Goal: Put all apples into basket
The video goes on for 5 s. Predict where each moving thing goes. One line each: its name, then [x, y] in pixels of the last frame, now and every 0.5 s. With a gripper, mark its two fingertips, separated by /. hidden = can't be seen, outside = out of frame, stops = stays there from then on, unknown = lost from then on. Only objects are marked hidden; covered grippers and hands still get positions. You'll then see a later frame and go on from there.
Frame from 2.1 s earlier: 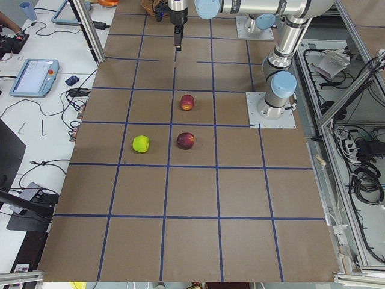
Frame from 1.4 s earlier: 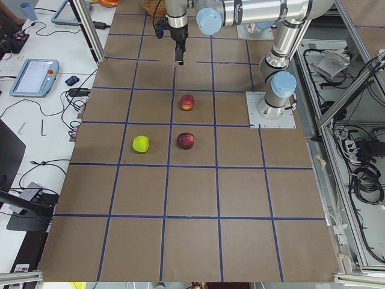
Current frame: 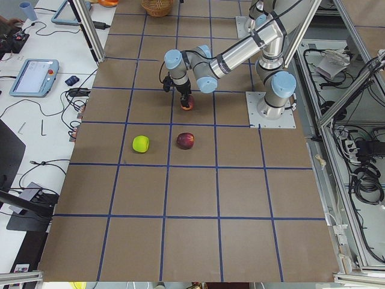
red-yellow apple: [187, 102] [185, 93] [182, 78] [179, 52] [180, 52] [180, 53] [180, 53] [180, 53] [180, 53] [180, 53] [179, 46]
robot's left gripper: [188, 107]/[190, 95] [187, 108]/[188, 99] [183, 80]/[183, 71] [181, 57]/[180, 49] [182, 54]/[181, 45] [175, 57]/[174, 46] [172, 91]/[171, 78] [174, 129]/[174, 114] [180, 141]/[181, 125] [184, 146]/[185, 130] [186, 148]/[187, 132]
robot's right gripper: [182, 3]/outside outside outside outside outside [184, 18]/[184, 11] [182, 37]/[182, 30] [177, 50]/[178, 42] [179, 54]/[179, 45] [180, 57]/[180, 48] [178, 55]/[178, 49]

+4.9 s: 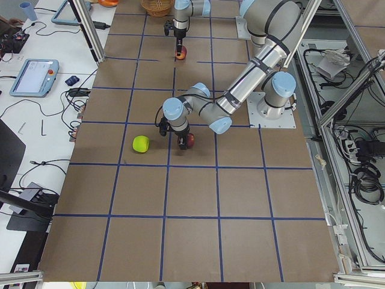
red-yellow apple: [180, 53] [177, 30] [173, 8] hidden hidden hidden [154, 1] [154, 3] stops
dark red apple: [185, 141] [183, 129] [181, 118] [178, 92] [176, 65] [177, 54] [177, 43] [178, 48] [179, 52] stops
robot's left gripper: [186, 147]/[187, 132] [187, 148]/[188, 134] [182, 134]/[184, 121] [177, 96]/[178, 85] [179, 70]/[177, 60] [179, 55]/[177, 45] [180, 49]/[178, 40] [182, 51]/[180, 41] [179, 57]/[177, 47] [172, 63]/[172, 52] [174, 75]/[176, 63]
robot's right gripper: [179, 56]/[179, 49] [173, 44]/[174, 38] [169, 11]/[171, 6] outside outside outside outside outside outside [168, 14]/[167, 10] [176, 39]/[174, 33]

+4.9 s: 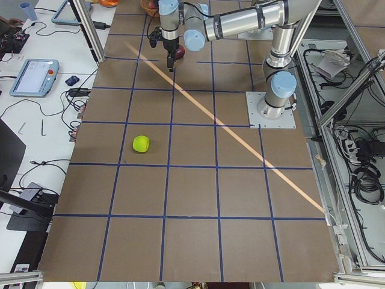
green apple: [141, 144] [141, 144] [141, 144] [141, 144] [141, 144] [141, 144] [141, 144] [141, 144] [141, 144] [142, 141] [150, 120]
robot's left gripper: [172, 72]/[174, 60] [177, 82]/[180, 69] [177, 66]/[180, 53] [175, 59]/[177, 46] [175, 60]/[176, 47] [170, 68]/[172, 55] [154, 94]/[158, 81] [140, 128]/[147, 114] [136, 146]/[143, 132] [139, 150]/[144, 137] [147, 124]/[148, 110]
robot's right gripper: [173, 31]/[171, 26] [181, 47]/[175, 41] [182, 53]/[173, 47] [182, 55]/[174, 50] [171, 31]/[165, 24] outside outside outside outside outside outside

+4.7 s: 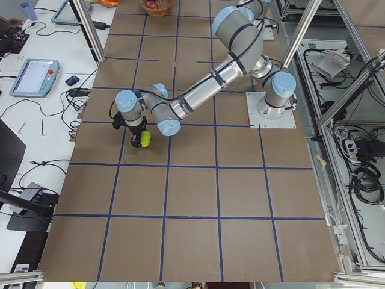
green apple: [143, 139] [155, 106] [167, 73] [178, 45] [184, 51] [185, 52] [185, 52] [185, 53] [185, 54] [178, 42] [169, 24]
robot's left gripper: [141, 145]/[145, 132] [152, 100]/[153, 87] [173, 61]/[172, 51] [180, 49]/[177, 39] [184, 52]/[182, 43] [175, 54]/[174, 42] [167, 61]/[170, 49] [174, 55]/[178, 43] [177, 51]/[180, 39] [178, 50]/[181, 38] [181, 49]/[183, 37]
robot's right gripper: outside outside outside outside [183, 6]/outside [182, 12]/[184, 3] [179, 32]/[181, 24] [184, 48]/[182, 40] [186, 58]/[183, 50] [187, 59]/[184, 52] [174, 39]/[173, 32]

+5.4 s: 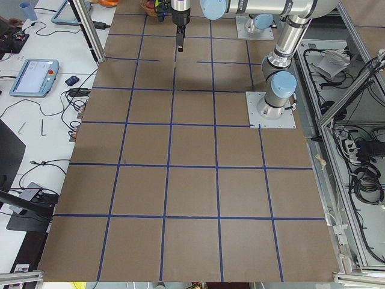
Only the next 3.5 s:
robot's right gripper: [161, 8]/[161, 1] outside outside outside outside outside outside outside

